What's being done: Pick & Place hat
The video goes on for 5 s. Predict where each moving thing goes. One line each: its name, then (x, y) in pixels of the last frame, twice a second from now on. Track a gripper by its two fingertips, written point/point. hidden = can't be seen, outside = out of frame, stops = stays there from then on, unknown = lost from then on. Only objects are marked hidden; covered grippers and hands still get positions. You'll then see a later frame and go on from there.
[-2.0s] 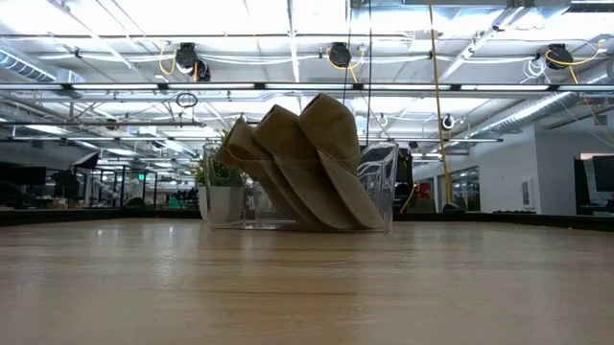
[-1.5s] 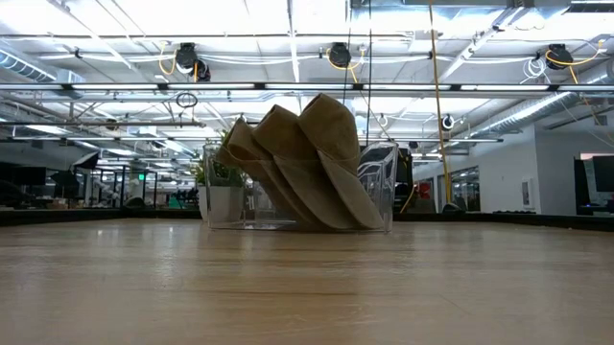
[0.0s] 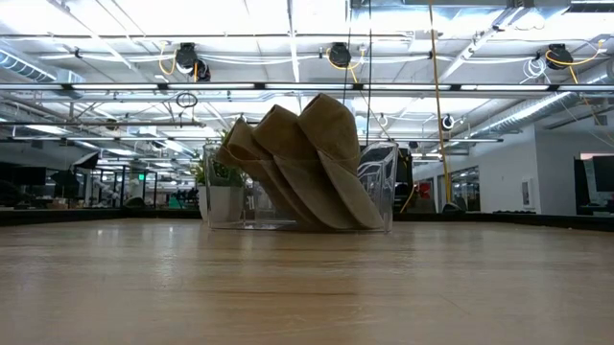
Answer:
gray baseball cap: hidden hidden hidden hidden hidden (236, 2) (248, 7) (275, 18) (299, 45) (323, 82) (334, 120)
robot's left gripper: outside outside outside outside outside outside outside outside outside (332, 26)/(332, 26) (346, 67)/(346, 67)

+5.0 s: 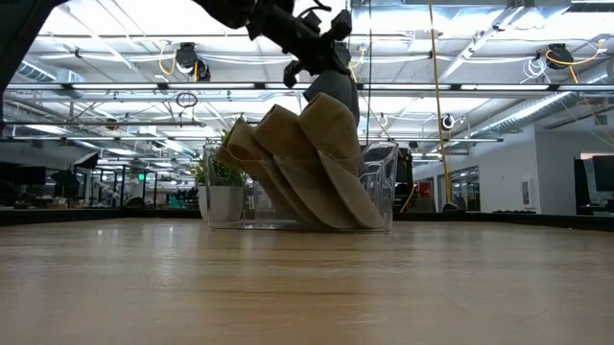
gray baseball cap: (334, 123) (337, 147) (331, 158) (324, 166) stops
robot's left gripper: (346, 68)/(346, 68) (358, 99)/(358, 99) (341, 121)/(341, 121) (322, 137)/(322, 137) (324, 135)/(326, 134) (330, 113)/(338, 109) (312, 96)/(334, 79) (286, 2)/outside outside outside (158, 30)/outside
robot's right gripper: outside outside outside outside outside outside outside outside outside outside (442, 3)/(435, 27)

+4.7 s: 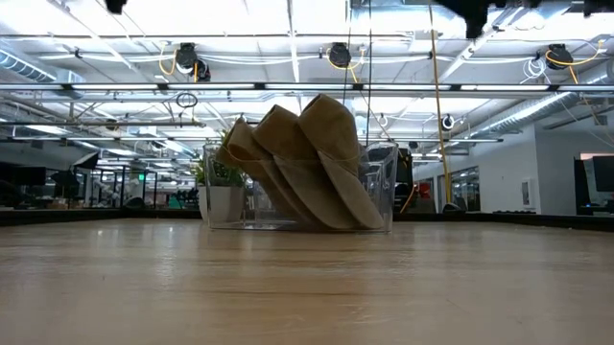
robot's left gripper: outside (156, 53)/(150, 22) (164, 101)/(160, 74) (165, 109)/(160, 83) (165, 116)/(153, 84) (165, 112)/(152, 79) stops
robot's right gripper: outside (451, 27)/(442, 52) (457, 62)/(449, 85) (449, 105)/(450, 122) (462, 161)/(469, 176) stops

